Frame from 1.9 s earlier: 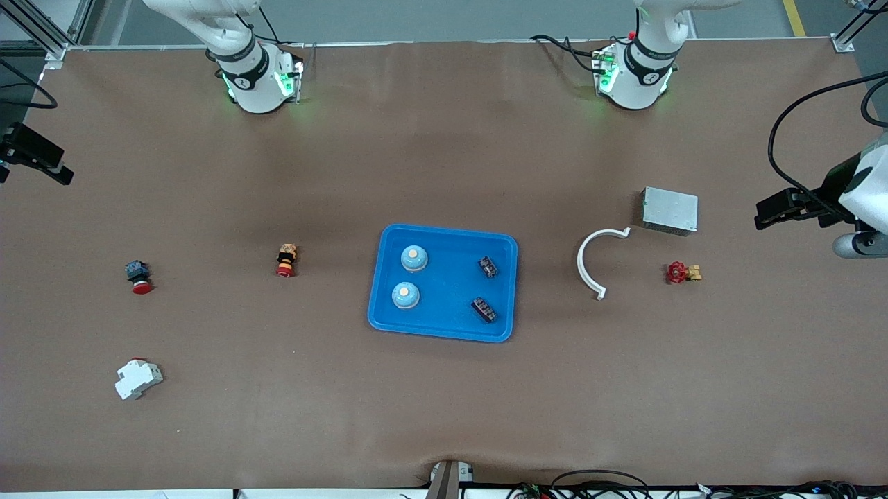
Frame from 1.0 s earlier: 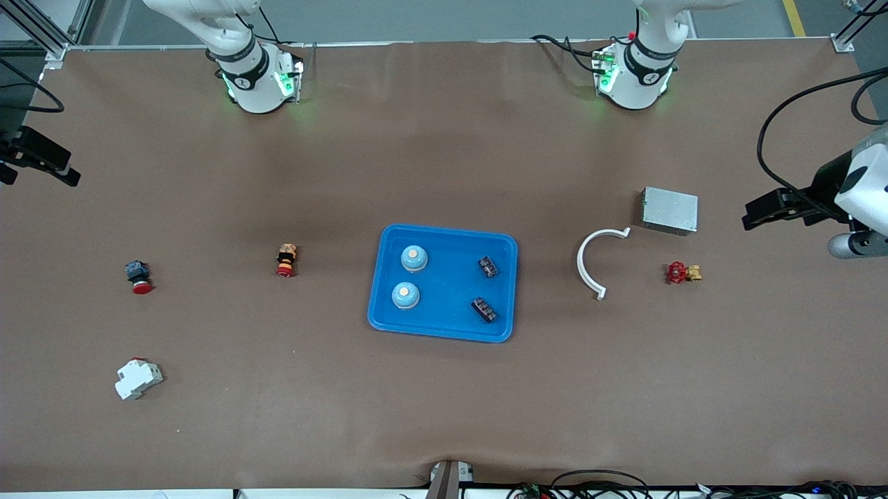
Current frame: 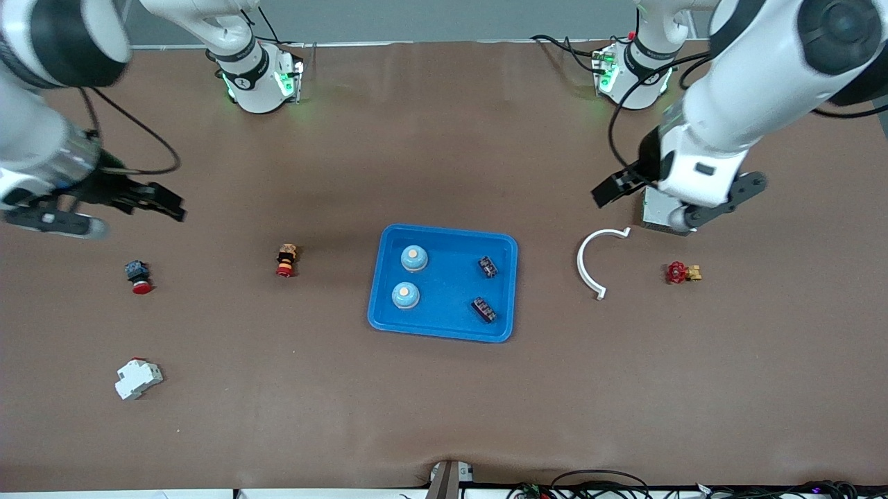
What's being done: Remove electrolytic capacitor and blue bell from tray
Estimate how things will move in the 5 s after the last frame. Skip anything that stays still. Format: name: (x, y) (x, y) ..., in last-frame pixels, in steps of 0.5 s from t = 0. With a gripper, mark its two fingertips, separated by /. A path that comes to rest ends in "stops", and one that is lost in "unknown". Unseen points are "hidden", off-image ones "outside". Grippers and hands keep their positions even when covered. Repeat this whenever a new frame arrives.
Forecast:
blue bell: (413, 258) (413, 258) (413, 258) (413, 258) (413, 258) (413, 258) (413, 258) (413, 258) (413, 258) (413, 261) (381, 267)
robot's left gripper: (597, 204)/(641, 181) (529, 249)/(564, 221) (506, 301)/(533, 270) (487, 311)/(508, 279) (474, 290)/(496, 261) (480, 287)/(502, 259) (480, 287)/(501, 260) (479, 285)/(501, 259) (469, 278)/(492, 253) (473, 275)/(490, 256) (478, 272)/(486, 263)
robot's right gripper: (140, 210)/(186, 217) (232, 221)/(271, 233) (315, 233)/(351, 249) (364, 241)/(396, 258) (391, 242)/(421, 259) (393, 250)/(423, 267) (395, 249)/(425, 266) (399, 249)/(427, 265) (405, 254)/(425, 266) (408, 257)/(427, 268) (384, 262)/(405, 273)

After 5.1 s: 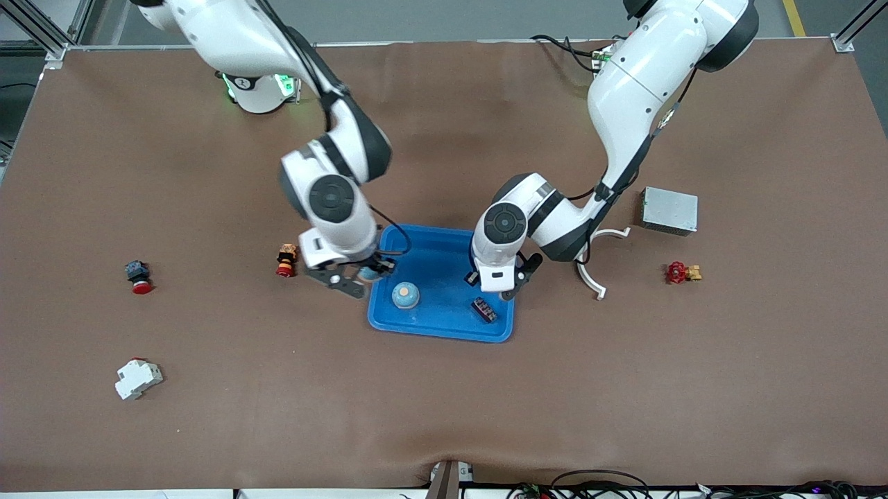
blue bell: (370, 269) (269, 267) (220, 266) stops
black electrolytic capacitor: hidden hidden hidden hidden (672, 285) (646, 282) (641, 283) (644, 284) (644, 284) (644, 284) hidden
robot's left gripper: (479, 274)/(487, 265) (496, 283)/(504, 272) (571, 301)/(582, 291) (654, 297)/(668, 292) (666, 289)/(680, 287) (641, 284)/(654, 283) (633, 284)/(645, 283) (635, 282)/(648, 281) (629, 283)/(660, 281) (634, 277)/(672, 270) (587, 289)/(620, 266)
robot's right gripper: (359, 262)/(383, 272) (241, 260)/(269, 264) (203, 264)/(228, 265) (197, 268)/(220, 269) (208, 272)/(230, 274) (205, 272)/(233, 274) (210, 271)/(244, 273) (270, 260)/(303, 270) (340, 266)/(372, 282) (365, 286)/(396, 306) (379, 290)/(408, 312)

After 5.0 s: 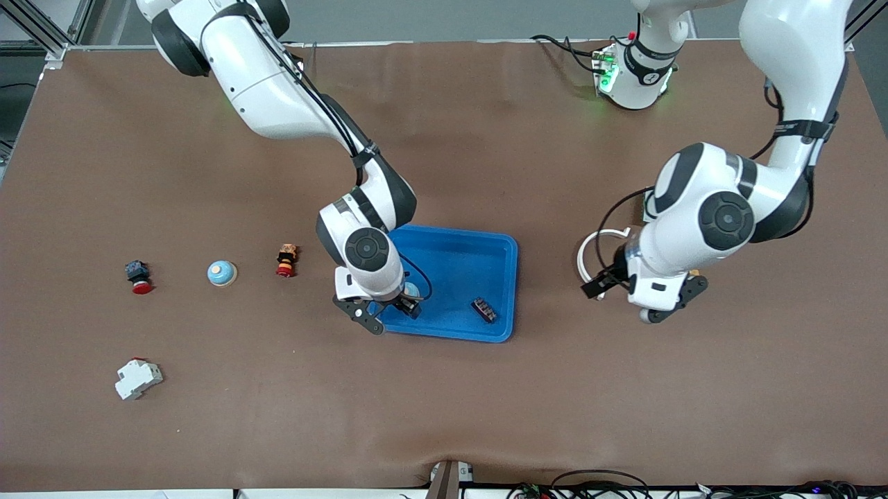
blue bell: (405, 295) (405, 295) (405, 295) (405, 295) (405, 295) (405, 295) (405, 293) (377, 289) (286, 300) (223, 305) (203, 308)
black electrolytic capacitor: (483, 309) (483, 309) (483, 309) (483, 309) (483, 309) (483, 309) (483, 309) (490, 309) (529, 297) (614, 285) (710, 278)
robot's left gripper: (587, 289)/(620, 266) (514, 295)/(542, 267) (486, 322)/(507, 293) (479, 329)/(498, 300) (479, 325)/(498, 298) (478, 324)/(498, 297) (480, 319)/(491, 305) (484, 317)/(491, 307) (520, 300)/(529, 290) (612, 284)/(625, 278) (714, 278)/(729, 276)
robot's right gripper: (379, 290)/(408, 312) (388, 287)/(416, 309) (390, 286)/(419, 307) (391, 286)/(419, 307) (397, 291)/(415, 306) (397, 291)/(415, 306) (396, 285)/(415, 300) (366, 280)/(389, 294) (265, 301)/(290, 308) (204, 305)/(229, 307) (186, 311)/(210, 312)

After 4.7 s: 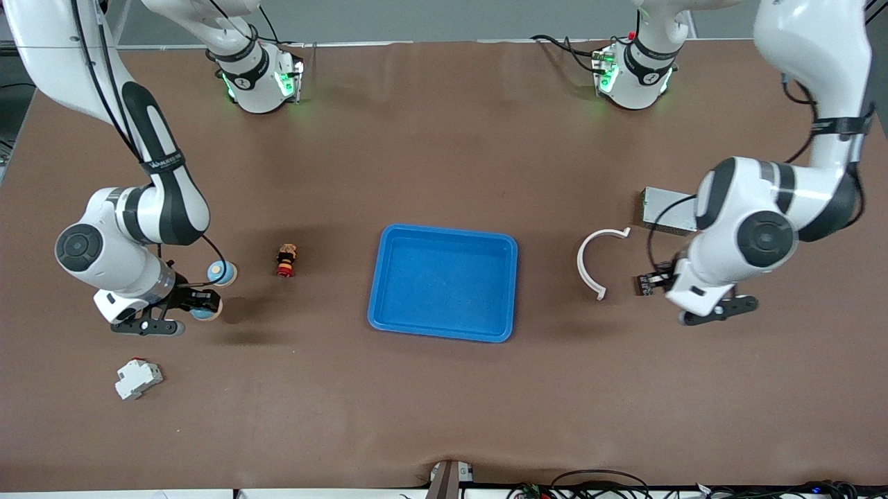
black electrolytic capacitor: (655, 280) (751, 276) (746, 286) (728, 292) (721, 293) stops
robot's left gripper: (656, 282)/(670, 278) (750, 276)/(766, 274) (748, 291)/(762, 291) (724, 291)/(737, 291) (711, 297)/(724, 297) (713, 296)/(726, 296) (709, 296)/(731, 296) (711, 298)/(750, 298) (740, 283)/(784, 280) (754, 252)/(801, 249) (765, 214)/(817, 212)
robot's right gripper: (189, 307)/(214, 308) (187, 312)/(211, 312) (190, 313)/(214, 313) (192, 314)/(216, 315) (193, 315)/(216, 316) (186, 315)/(222, 316) (186, 315)/(222, 316) (170, 306)/(208, 307) (127, 267)/(171, 268) (68, 218)/(120, 218) (35, 196)/(92, 197)

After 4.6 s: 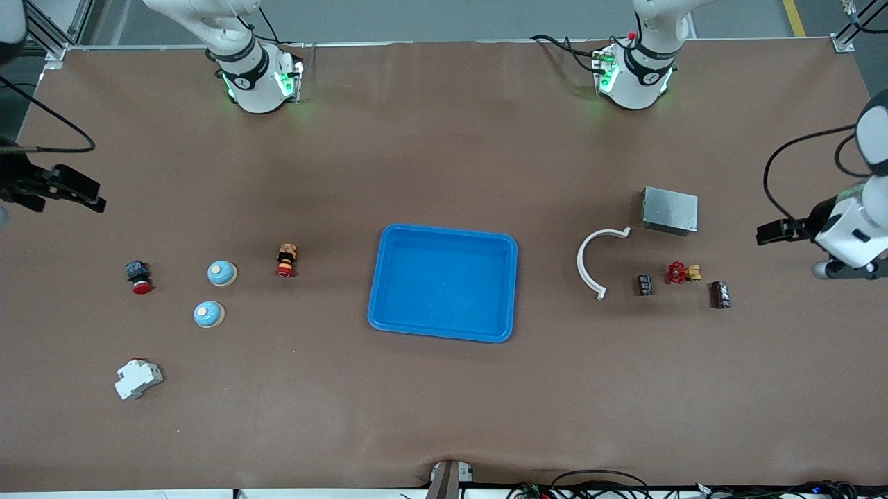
robot's left gripper: (760, 241)/(808, 238) (772, 212)/(824, 210) (786, 203)/(841, 202) (790, 202)/(845, 200) (790, 202)/(846, 201) (794, 204)/(851, 202) (776, 200)/(833, 199) (775, 198)/(833, 197) (780, 188)/(839, 187) (772, 190)/(828, 190) (778, 193)/(836, 191)
robot's right gripper: (46, 206)/(102, 207) (41, 194)/(96, 195) (39, 190)/(94, 192) (27, 186)/(84, 189) (22, 189)/(80, 191) (23, 190)/(82, 193) (22, 193)/(80, 196) (18, 197)/(77, 200) (14, 202)/(73, 206) stops

